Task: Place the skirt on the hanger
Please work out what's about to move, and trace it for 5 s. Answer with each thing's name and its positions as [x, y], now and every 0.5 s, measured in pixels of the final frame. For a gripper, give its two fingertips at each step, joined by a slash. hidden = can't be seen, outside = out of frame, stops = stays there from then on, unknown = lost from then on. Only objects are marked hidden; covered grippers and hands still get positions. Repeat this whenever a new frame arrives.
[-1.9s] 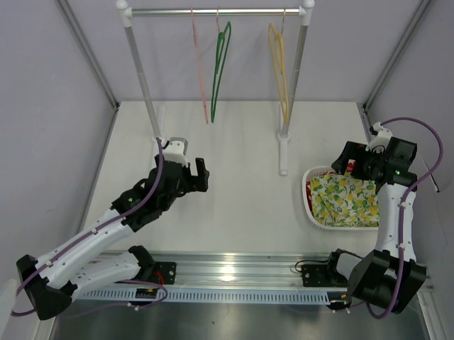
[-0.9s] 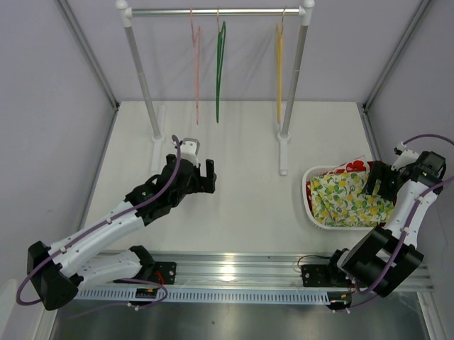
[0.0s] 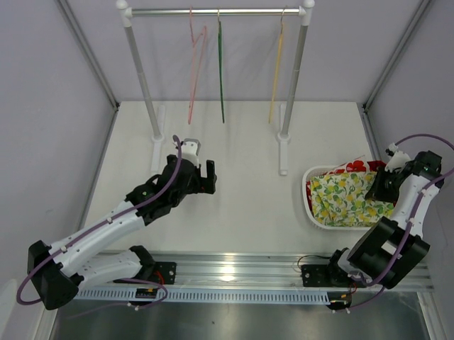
lemon-print skirt: [349, 200] [341, 182] [322, 163] [276, 178] [233, 204] [250, 216] [251, 215] [251, 210] [250, 204] [234, 186] [222, 200]
robot's left gripper: [190, 173]/[215, 177] [191, 170]/[216, 174] [195, 165]/[218, 169] [191, 164]/[215, 167] [186, 167]/[210, 169] [197, 191]/[216, 193] [215, 211]/[228, 213] [224, 227]/[233, 229] [225, 196]/[225, 196] [205, 154]/[205, 154] [201, 208]/[214, 208]
robot's right gripper: [366, 196]/[367, 196] [350, 139]/[350, 139] [322, 116]/[322, 116] [273, 132]/[273, 132] [259, 161]/[259, 161] [295, 184]/[296, 183] [289, 185]/[304, 172] [284, 187]/[296, 175] [290, 170]/[290, 170] [283, 146]/[287, 143] [281, 182]/[295, 172]

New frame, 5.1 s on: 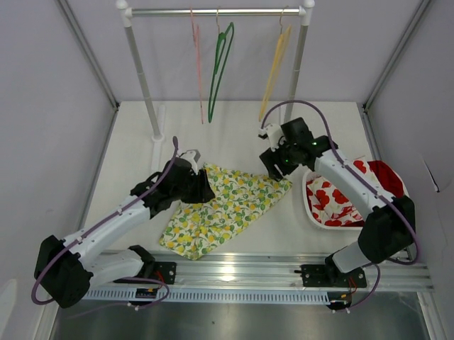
robot's left gripper: [202, 196]/[213, 196] [186, 194]/[197, 191] [189, 181]/[200, 176] [196, 179]/[206, 175] [202, 177]/[202, 177] [186, 175]/[186, 175] [183, 177]/[185, 176] stops
robot's right gripper: [271, 177]/[283, 166] [245, 179]/[255, 169] [222, 179]/[231, 169] [222, 181]/[222, 181] [244, 182]/[244, 181] [281, 221]/[281, 218] [268, 225]/[271, 208] [233, 225]/[238, 205] [225, 231]/[229, 214] [247, 219]/[247, 217] [284, 248]/[283, 240]

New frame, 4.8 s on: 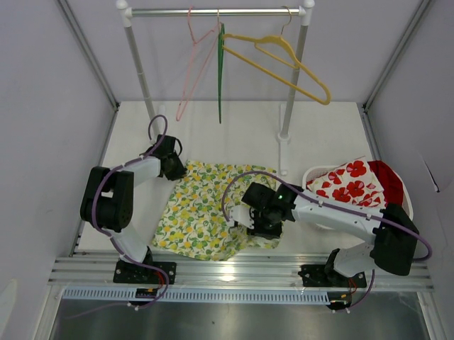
lemon-print skirt: [216, 211] [222, 214] [222, 214] [223, 213] [223, 213] [225, 214] [226, 199] [226, 164] [228, 145] [229, 167] [228, 190]
robot's left gripper: [183, 177]/[185, 176] [183, 177]/[189, 174] [179, 158]/[193, 154] [179, 164]/[193, 163] [187, 168]/[192, 168] [189, 170]/[189, 170] [191, 154]/[191, 154] [185, 121]/[185, 121] [181, 101]/[181, 101] [184, 164]/[184, 164] [183, 196]/[183, 196]
robot's right gripper: [268, 238]/[268, 234] [281, 231]/[284, 213] [258, 186]/[269, 181] [263, 174]/[277, 172] [264, 173]/[279, 172] [268, 175]/[274, 174] [271, 159]/[271, 159] [273, 123]/[273, 123] [278, 99]/[278, 99] [284, 161]/[284, 161] [283, 214]/[284, 212]

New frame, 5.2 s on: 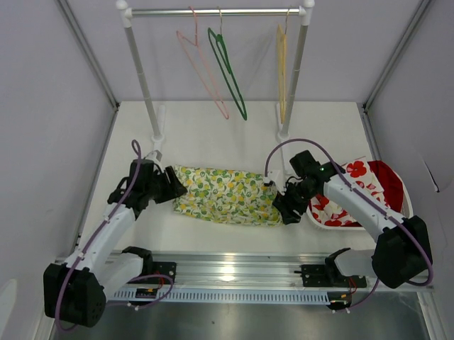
lemon-print skirt: [227, 196] [226, 203] stops
green hanger: [226, 66] [225, 65] [226, 65] [227, 64] [226, 63] [229, 63] [227, 61] [229, 56] [230, 54] [231, 67] [224, 107]
yellow hanger: [282, 66] [279, 64] [279, 64] [280, 65] [282, 66] [284, 65] [283, 64] [283, 62] [285, 63] [289, 61] [308, 65]
robot's left gripper: [174, 195]/[186, 191] [173, 154]/[188, 150] [184, 83]/[201, 76] [193, 73]/[214, 67] [222, 50]/[248, 44] [224, 64]/[245, 58] [227, 67]/[230, 66] [228, 61]/[228, 61] [229, 58]/[229, 58] [227, 71]/[227, 71] [213, 119]/[213, 119]
robot's right gripper: [284, 223]/[289, 210] [286, 213]/[292, 200] [288, 195]/[295, 182] [293, 191]/[302, 179] [294, 188]/[303, 176] stops

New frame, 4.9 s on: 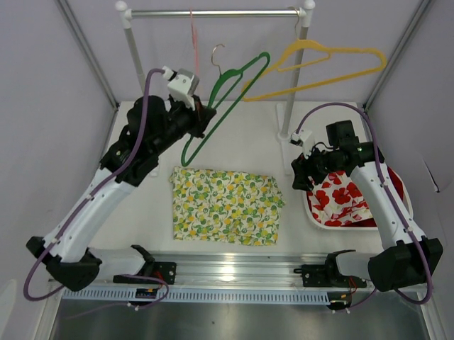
lemon-print skirt: [226, 206] [226, 206] [226, 206] [226, 206] [226, 205] [224, 203] [221, 199] [217, 195] [219, 187] [222, 182] [221, 178]
green hanger: [225, 101] [218, 156] [230, 207] [236, 237] [236, 235] [236, 235] [236, 232] [236, 225] [234, 213] [232, 203] [231, 199]
yellow hanger: [312, 66] [274, 57] [257, 70] [250, 62] [256, 71] [254, 69] [252, 67] stops
robot's left gripper: [215, 110]/[215, 110] [206, 163]/[206, 163] [221, 211]/[221, 211] [223, 237]/[223, 237] [223, 234]/[223, 234] [222, 238]/[222, 238] [221, 236]/[221, 236] [222, 233]/[222, 233] [220, 225]/[220, 225] [219, 218]/[219, 218] [217, 213]/[217, 213]
robot's right gripper: [294, 186]/[302, 175] [295, 184]/[305, 173] [296, 205]/[302, 192] [286, 232]/[287, 217] [280, 247]/[279, 232] [270, 247]/[271, 236] [261, 236]/[265, 224] [262, 218]/[264, 215] [270, 193]/[271, 193] [275, 180]/[275, 179] [275, 187]/[284, 179]

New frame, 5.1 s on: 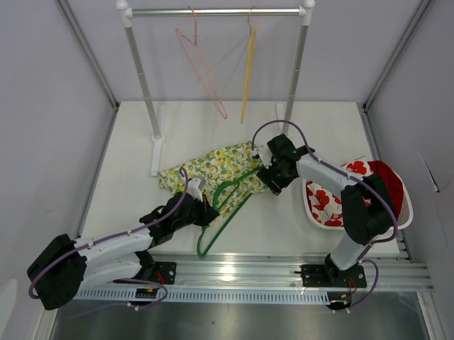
lemon-print skirt: [221, 178] [221, 178] [221, 178] [226, 178] [230, 176] [230, 176] [231, 175] stops
robot's left gripper: [217, 213]/[217, 213] [218, 213]/[218, 213] [217, 213]/[217, 213] [218, 211]/[218, 211] [219, 210]/[219, 210] [221, 210]/[221, 210] [223, 210]/[223, 210] [223, 209]/[223, 209] [223, 209]/[223, 209] stops
robot's right gripper: [274, 192]/[285, 181] [266, 195]/[277, 186] [272, 186]/[272, 186] [278, 170]/[279, 170] [284, 165]/[285, 164] [273, 183]/[281, 173] [253, 214]/[256, 202] [247, 201]/[250, 194] [246, 196]/[246, 195] [249, 187]/[249, 186] [254, 192]/[254, 191]

